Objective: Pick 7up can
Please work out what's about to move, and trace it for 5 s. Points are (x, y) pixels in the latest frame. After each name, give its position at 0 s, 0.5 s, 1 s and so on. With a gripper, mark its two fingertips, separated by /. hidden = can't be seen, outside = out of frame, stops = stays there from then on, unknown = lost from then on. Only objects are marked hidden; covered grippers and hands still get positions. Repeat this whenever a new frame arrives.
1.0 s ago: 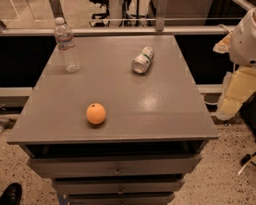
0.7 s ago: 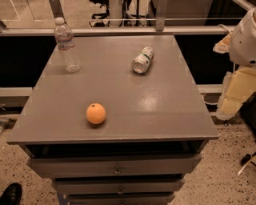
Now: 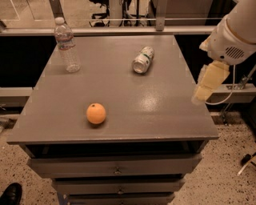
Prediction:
robot gripper: (196, 102)/(200, 47) (172, 89)/(180, 43) (160, 81)/(167, 39) (155, 76)/(157, 34) (155, 74)/(152, 30) (156, 73)/(146, 26) (159, 70)/(138, 28) (162, 68)/(131, 32) (162, 66)/(128, 34) (165, 66)/(130, 39) (160, 65)/(134, 46)

